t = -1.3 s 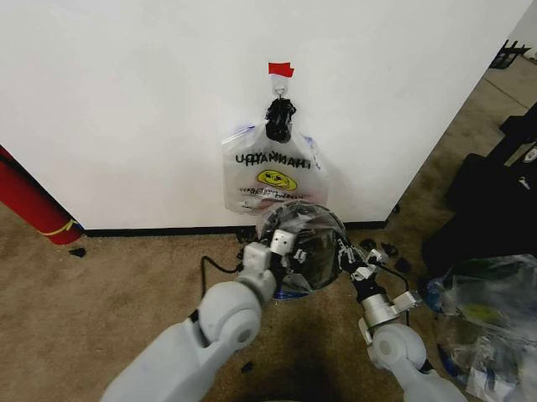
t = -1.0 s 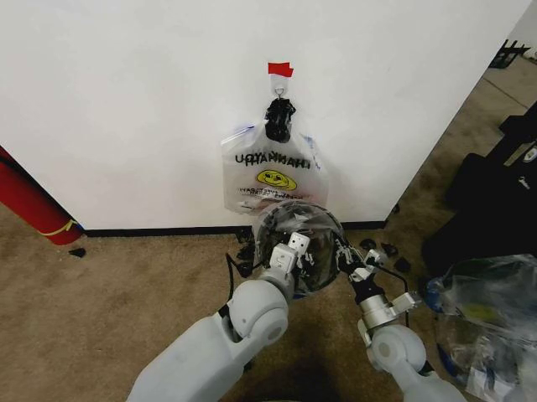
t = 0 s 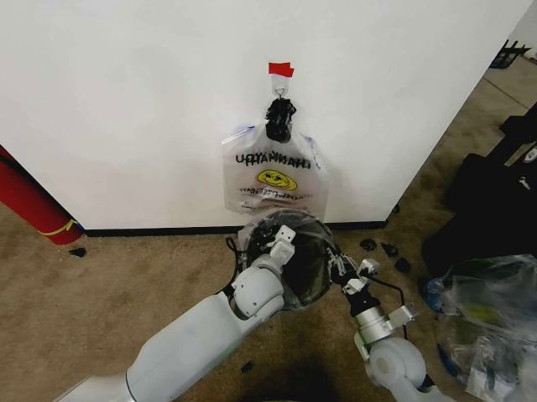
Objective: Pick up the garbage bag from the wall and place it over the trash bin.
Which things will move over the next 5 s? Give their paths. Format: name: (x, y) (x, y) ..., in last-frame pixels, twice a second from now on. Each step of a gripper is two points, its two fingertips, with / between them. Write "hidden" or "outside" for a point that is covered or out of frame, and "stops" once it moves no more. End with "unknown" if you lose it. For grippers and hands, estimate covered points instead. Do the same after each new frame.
translucent plastic garbage bag: (287, 260) (281, 268) (279, 265) (277, 262) (277, 264) (280, 265) (282, 275) (284, 285) (285, 287) (284, 287) (291, 286)
small round trash bin with blue base: (288, 263) (281, 271) (279, 268) (278, 265) (278, 267) (280, 269) (282, 280) (283, 291) (284, 293) stops
robot's left gripper: (280, 232)/(281, 232) (274, 233)/(274, 233) (279, 242)/(279, 242) (280, 259)/(280, 259) (276, 255)/(276, 255) (286, 256)/(286, 256) (229, 231)/(229, 231) (216, 237)/(217, 237) (214, 242)/(214, 242) (216, 253)/(216, 253) (212, 260)/(212, 260)
robot's right gripper: (326, 239)/(325, 239) (319, 245)/(319, 245) (321, 241)/(321, 241) (314, 239)/(313, 239) (315, 242)/(314, 242) (318, 240)/(317, 240) (317, 253)/(317, 253) (320, 271)/(319, 270) (329, 274)/(321, 270) (346, 285)/(324, 276) (354, 281)/(333, 264)

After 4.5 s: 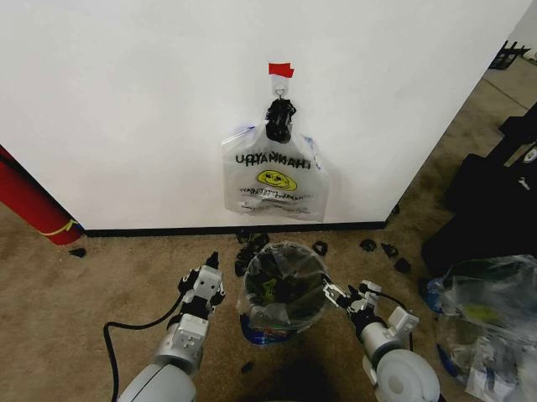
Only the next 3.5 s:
robot's left gripper: (216, 253)/(216, 253) (212, 260)/(212, 260) (213, 268)/(214, 268) (217, 275)/(218, 275) (220, 281)/(220, 281) (201, 209)/(213, 211) (171, 206)/(207, 209) (172, 212)/(215, 213)
robot's right gripper: (346, 285)/(324, 276) (354, 281)/(333, 264) (354, 286)/(331, 274) (348, 276)/(331, 285) (355, 270)/(348, 284) (421, 206)/(379, 218) (423, 220)/(378, 231) (437, 224)/(390, 228)

